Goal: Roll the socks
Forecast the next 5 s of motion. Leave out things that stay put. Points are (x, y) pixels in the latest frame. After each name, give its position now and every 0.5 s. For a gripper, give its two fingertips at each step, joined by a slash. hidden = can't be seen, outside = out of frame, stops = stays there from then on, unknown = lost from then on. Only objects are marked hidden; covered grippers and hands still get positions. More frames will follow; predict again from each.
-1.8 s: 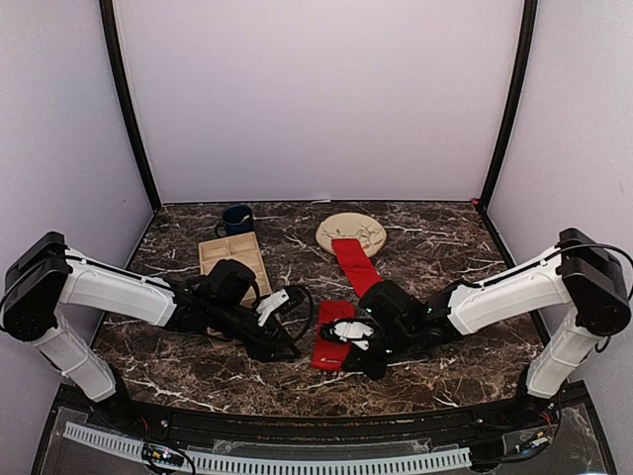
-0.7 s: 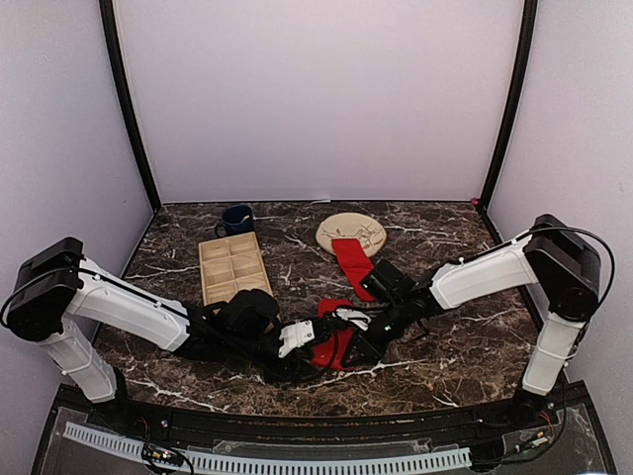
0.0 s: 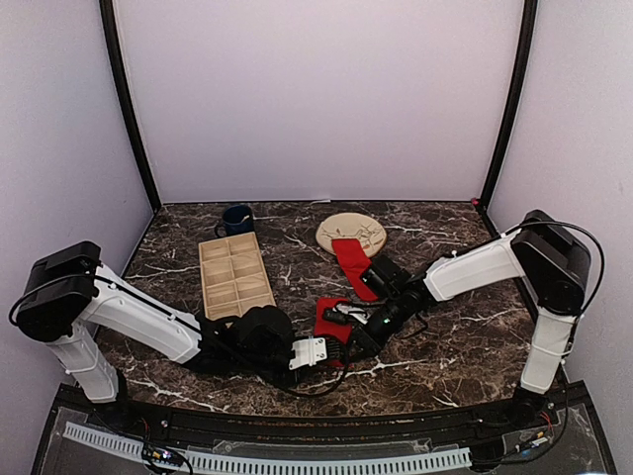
robot's left gripper: (321, 355)/(323, 370) (322, 351)/(323, 365) (323, 351)/(324, 363) (324, 357)/(325, 362) (325, 357)/(325, 361) (325, 365)/(325, 368) (323, 365)/(323, 367) (319, 364)/(319, 366) stops
robot's right gripper: (343, 361)/(343, 361) (342, 361)/(342, 361) (342, 361)/(342, 361) (343, 361)/(343, 361) (341, 362)/(344, 359) (350, 354)/(355, 352) (363, 336)/(369, 332) (362, 340)/(369, 331) (339, 368)/(344, 355) (333, 375)/(338, 359) (333, 372)/(335, 363)

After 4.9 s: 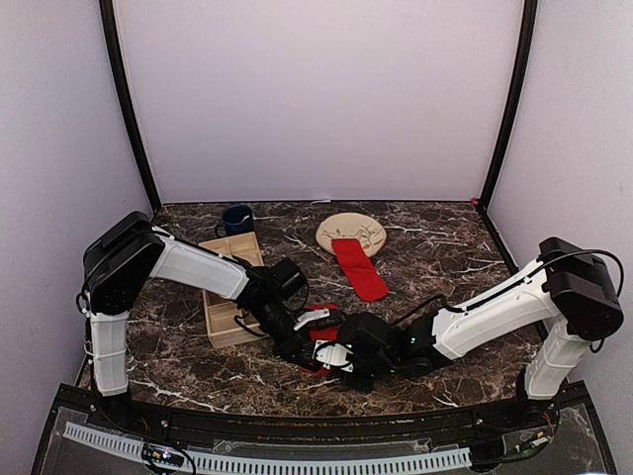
robot's left gripper: (317, 368)/(317, 370) (316, 366)/(316, 372) (310, 350)/(314, 361) (302, 339)/(307, 352) (293, 332)/(300, 347) (296, 338)/(302, 356) (310, 352)/(313, 370) (314, 359)/(316, 376) (314, 365)/(315, 378) (314, 371)/(315, 375) (314, 372)/(314, 376)

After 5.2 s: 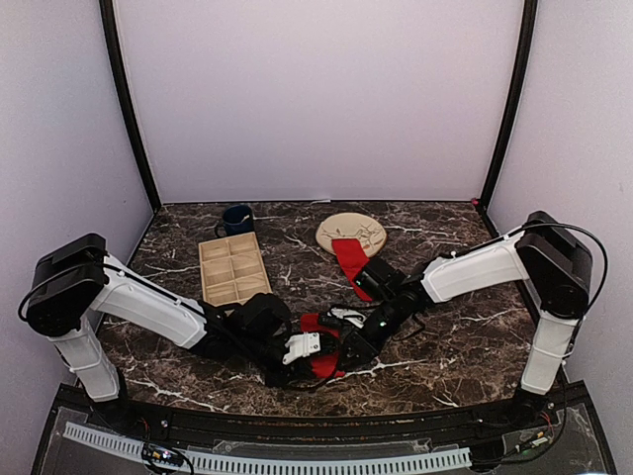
robot's left gripper: (313, 372)/(313, 376) (315, 373)/(315, 376) (317, 375)/(317, 377) (317, 376)/(317, 378) (316, 378)/(316, 380) (316, 378)/(316, 380) (316, 379)/(316, 381) (316, 378)/(316, 380) (314, 371)/(315, 378) (307, 362)/(309, 370) (298, 350)/(302, 359)
robot's right gripper: (339, 367)/(343, 362) (345, 355)/(351, 348) (354, 347)/(361, 338) (345, 366)/(351, 352) (338, 378)/(344, 360) (334, 381)/(339, 363) (333, 383)/(336, 371) (334, 381)/(335, 378) stops

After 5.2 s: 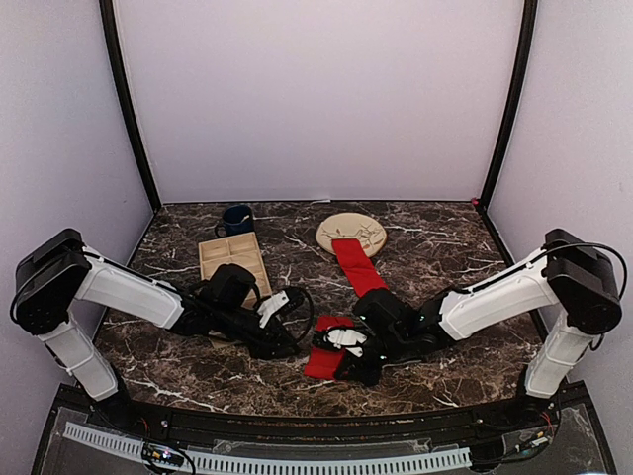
robot's left gripper: (295, 342)/(299, 351) (296, 336)/(301, 348) (306, 353)/(309, 369) (314, 365)/(316, 381) (317, 366)/(318, 380) (318, 373)/(318, 378) stops
robot's right gripper: (336, 376)/(336, 374) (334, 373)/(335, 372) (335, 375)/(335, 374) (336, 377)/(336, 376) (336, 379)/(337, 378) (336, 380)/(337, 379) (338, 380)/(341, 376) (346, 369)/(351, 365) (356, 355)/(362, 350) (354, 367)/(360, 356) (342, 377)/(348, 362)

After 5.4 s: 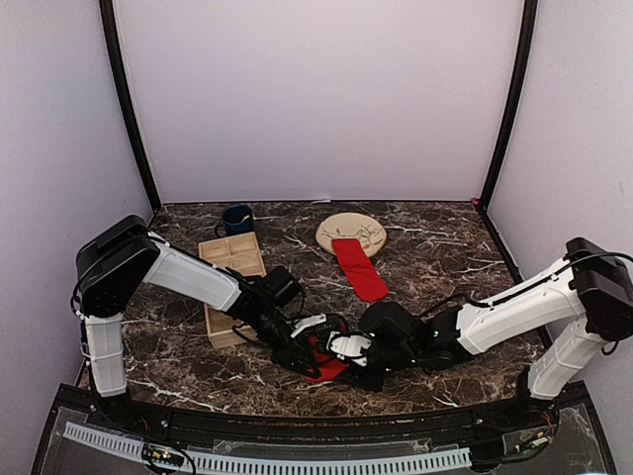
robot's left gripper: (318, 375)/(318, 376) (317, 375)/(317, 376) (317, 374)/(317, 378) (315, 369)/(316, 376) (307, 358)/(310, 365) (301, 343)/(304, 351) (306, 338)/(309, 349) (317, 351)/(319, 365) (321, 360)/(321, 375) (323, 366)/(324, 381) (324, 370)/(324, 379)
robot's right gripper: (335, 380)/(341, 363) (336, 381)/(339, 370) (337, 377)/(338, 375) (337, 377)/(338, 375) (339, 377)/(340, 376) (342, 372)/(342, 371) (342, 371)/(343, 370) (342, 376)/(343, 375) stops

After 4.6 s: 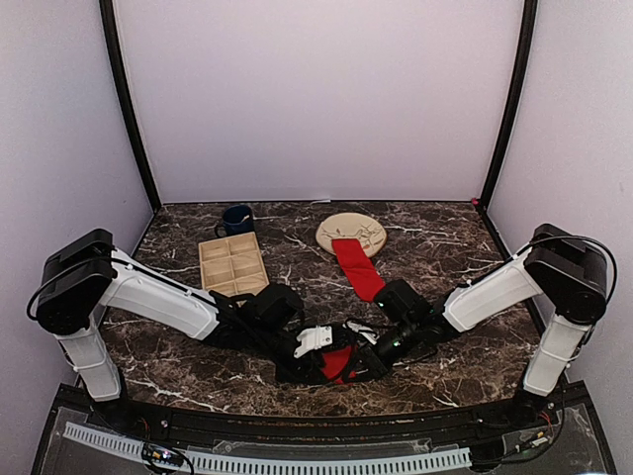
robot's right gripper: (344, 379)/(345, 379) (345, 380)/(345, 379) (344, 380)/(347, 377) (352, 373)/(357, 369) (362, 352)/(368, 347) (359, 357)/(365, 348) (346, 379)/(352, 363) (338, 385)/(345, 364) (338, 384)/(342, 369) (338, 379)/(338, 377) (339, 375)/(340, 373)

